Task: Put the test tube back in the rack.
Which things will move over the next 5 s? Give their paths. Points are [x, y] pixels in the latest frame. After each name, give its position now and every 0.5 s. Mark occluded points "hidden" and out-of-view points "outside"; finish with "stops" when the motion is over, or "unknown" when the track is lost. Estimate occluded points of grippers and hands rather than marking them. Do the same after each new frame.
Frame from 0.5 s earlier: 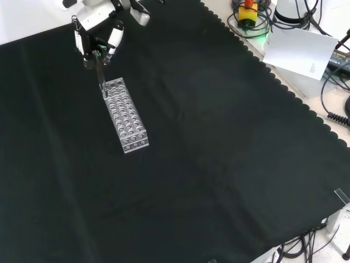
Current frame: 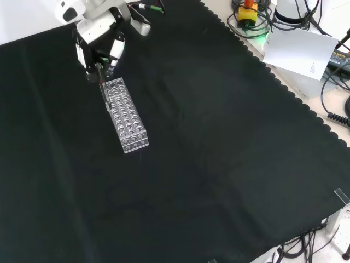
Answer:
clear glass test tube: [104, 88] [107, 94] [109, 100] [112, 106] [115, 110] [116, 111] [114, 110] [113, 109] [114, 110] [115, 112] [116, 113]
robot's hand: [101, 71] [105, 84] [106, 91] [108, 92] [111, 96] [112, 97] [110, 97] [108, 96] [109, 96] [110, 98] [112, 100]

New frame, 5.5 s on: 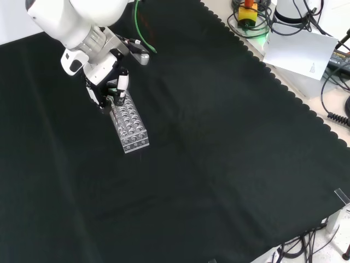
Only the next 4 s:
clear glass test tube: [116, 115] [119, 121] [121, 125] stops
robot's hand: [113, 102] [116, 111] [118, 114] [121, 115] [120, 116] [122, 114] [120, 112] [112, 114] [104, 102]

